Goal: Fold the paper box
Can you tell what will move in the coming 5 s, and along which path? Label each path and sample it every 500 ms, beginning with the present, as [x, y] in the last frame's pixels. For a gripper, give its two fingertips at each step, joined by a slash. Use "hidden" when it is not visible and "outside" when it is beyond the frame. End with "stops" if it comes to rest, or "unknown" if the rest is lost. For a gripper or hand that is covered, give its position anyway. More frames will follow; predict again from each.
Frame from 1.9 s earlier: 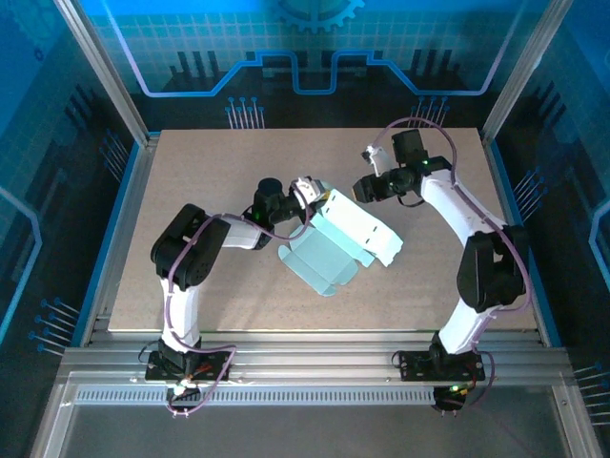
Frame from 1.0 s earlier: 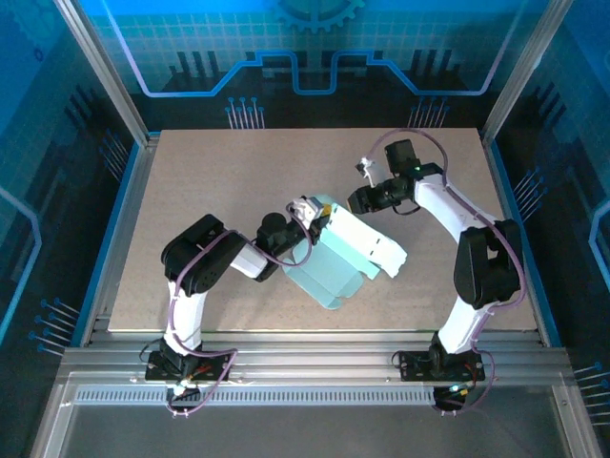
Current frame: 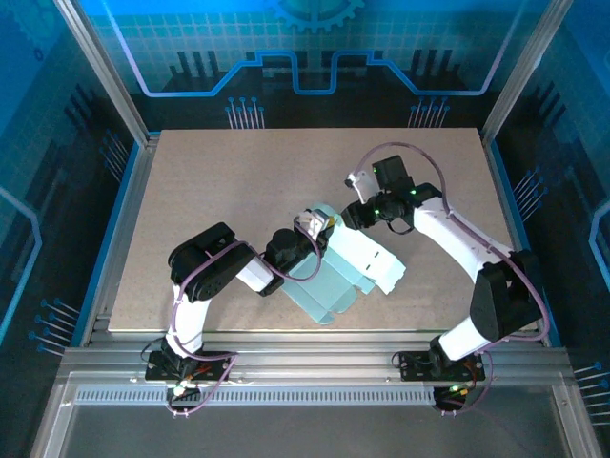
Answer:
light teal paper box: [343, 260] [338, 258] [347, 261] [352, 253] [354, 246] [349, 243] [341, 246] [333, 250] [331, 252] [331, 259] [330, 265]
robot's left gripper: [332, 219]/[332, 219] [334, 216]/[334, 216] [334, 217]/[334, 217] [330, 213]/[340, 220] [283, 207]/[297, 211] [255, 201]/[270, 199] [268, 186]/[282, 185] [274, 204]/[286, 202] [279, 224]/[288, 223] [286, 237]/[293, 238] [288, 239]/[294, 241]
robot's right gripper: [345, 217]/[354, 212] [353, 236]/[360, 228] [365, 228]/[365, 228] [370, 220]/[371, 220] [371, 214]/[371, 213] [359, 207]/[359, 206] [350, 208]/[350, 208] [336, 217]/[336, 216] [333, 219]/[333, 219] [329, 225]/[329, 224] [328, 229]/[328, 228]

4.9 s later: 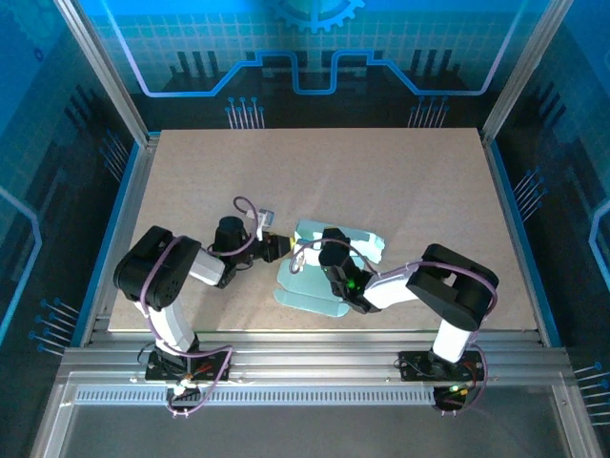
robot's left gripper: [288, 238]/[294, 240] [293, 239]/[298, 243] [295, 250]/[301, 254] [291, 252]/[297, 256] [290, 253]/[298, 258] [295, 252]/[301, 257] [297, 251]/[301, 253] [299, 248]/[300, 248] [300, 248]/[300, 248] [303, 243]/[303, 243] [305, 241]/[305, 241]
robot's right gripper: [329, 228]/[329, 228] [331, 230]/[331, 230] [331, 230]/[331, 230] [323, 237]/[323, 237] [323, 240]/[323, 240] [326, 243]/[326, 243] [328, 244]/[328, 243] [327, 244]/[327, 243] [322, 251]/[326, 242] [324, 265]/[336, 241] [319, 249]/[342, 222]

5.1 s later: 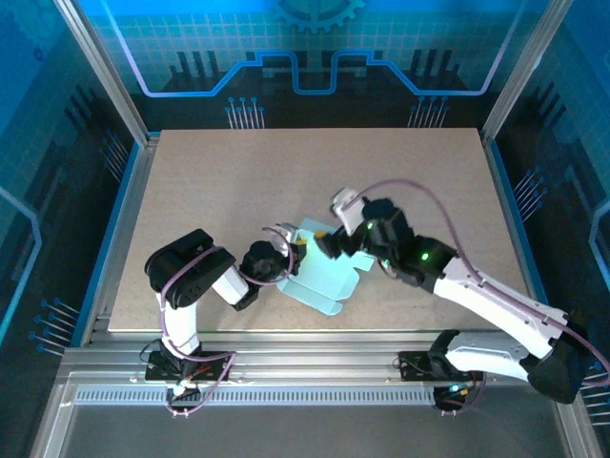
light teal paper box: [328, 264] [327, 267] [326, 266] [326, 267] [325, 268] [324, 270] [321, 271] [317, 272] [319, 272] [316, 264] [315, 259]
robot's left gripper: [305, 241]/[305, 242] [304, 245]/[304, 245] [304, 244]/[304, 244] [305, 243]/[305, 243] [304, 243]/[305, 244] [303, 242]/[306, 244] [303, 237]/[307, 240] [303, 237]/[307, 239] [306, 238]/[307, 239] [301, 233]/[302, 234] [305, 224]/[306, 224]
robot's right gripper: [319, 232]/[346, 208] [306, 214]/[326, 218] [303, 223]/[316, 228] [306, 226]/[317, 229] [307, 228]/[317, 228] [306, 231]/[315, 231] [307, 230]/[315, 231] [307, 231]/[315, 232] [306, 230]/[314, 232] [321, 208]/[333, 213] [325, 222]/[330, 225]

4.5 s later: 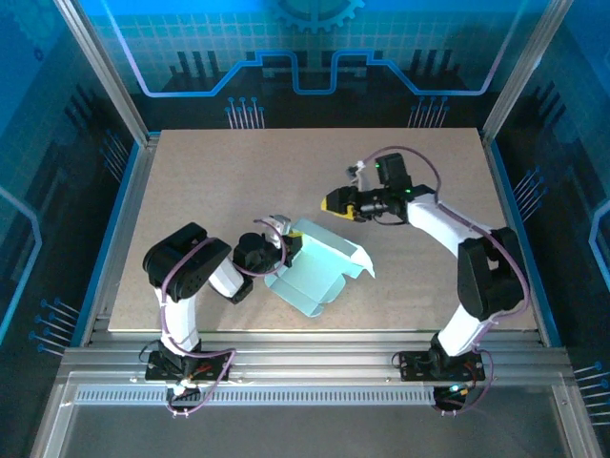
light teal paper box: [316, 264] [315, 259] [314, 253] [313, 249] [315, 243] [313, 231] [309, 188] [301, 171] [295, 172] [291, 172] [308, 166]
robot's left gripper: [301, 233]/[302, 234] [305, 224]/[306, 224] [305, 219]/[306, 219] [303, 216]/[304, 216] [294, 215]/[295, 216] [285, 217]/[286, 217] [285, 195]/[286, 195] [285, 189]/[285, 188] [284, 195]/[284, 194] [284, 199]/[284, 198] [283, 202]/[284, 195]
robot's right gripper: [322, 207]/[333, 213] [325, 222]/[329, 225] [319, 218]/[323, 221] [316, 215]/[321, 217] [334, 204]/[345, 211] [377, 196]/[391, 205] [389, 201]/[403, 211] [358, 212]/[375, 216] [309, 223]/[333, 215] [316, 206]/[317, 206] [318, 205]/[319, 205]

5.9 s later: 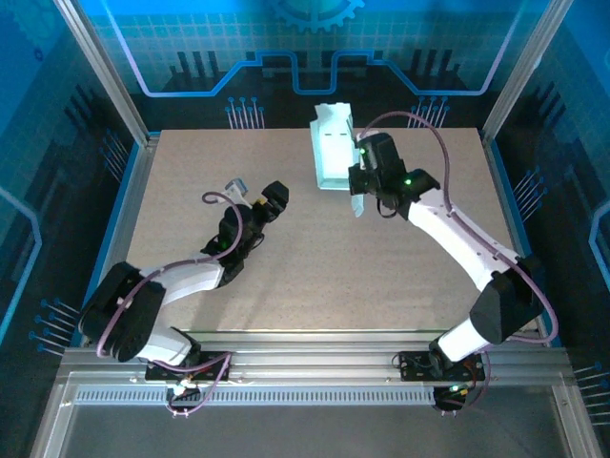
light teal paper box: [340, 155] [350, 208] [348, 218] [343, 219] stops
robot's left gripper: [261, 199]/[280, 184] [244, 208]/[271, 200] [251, 211]/[278, 202] [258, 214]/[285, 204] [263, 205]/[291, 195] [262, 211]/[289, 201] [260, 213]/[287, 204] [260, 213]/[287, 204] [257, 214]/[284, 205] [248, 217]/[275, 207] [251, 217]/[277, 206]
robot's right gripper: [360, 171]/[360, 171] [376, 198]/[377, 198] [378, 199]/[380, 199] [358, 199]/[383, 191] [385, 216]/[416, 219] [362, 253]/[382, 266] [346, 255]/[358, 269] [335, 249]/[345, 261] [336, 247]/[341, 252] [337, 240]/[351, 249] [334, 251]/[342, 257]

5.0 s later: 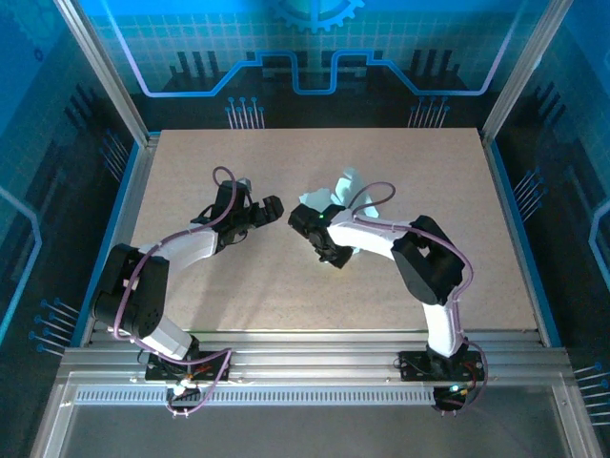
light teal paper box: [340, 218] [320, 221] [305, 226] [301, 227] [301, 227] [305, 224] [312, 220] [318, 216] [325, 212] [323, 216] [322, 219]
robot's left gripper: [251, 217]/[277, 206] [244, 216]/[270, 205] [233, 219]/[258, 205] [231, 223]/[255, 209] [227, 234]/[252, 221] [217, 257]/[241, 239] [223, 233]/[246, 221] [253, 194]/[271, 199] [275, 206]/[282, 213] [289, 211]/[293, 220] [293, 215]/[298, 225]
robot's right gripper: [334, 251]/[342, 257] [338, 249]/[342, 250] [341, 240]/[343, 239] [331, 240]/[345, 235] [333, 232]/[342, 229] [338, 233]/[340, 232] [343, 227]/[344, 226] [341, 226]/[342, 226] [346, 223]/[347, 223] [342, 227]/[343, 227] [341, 229]/[342, 229]

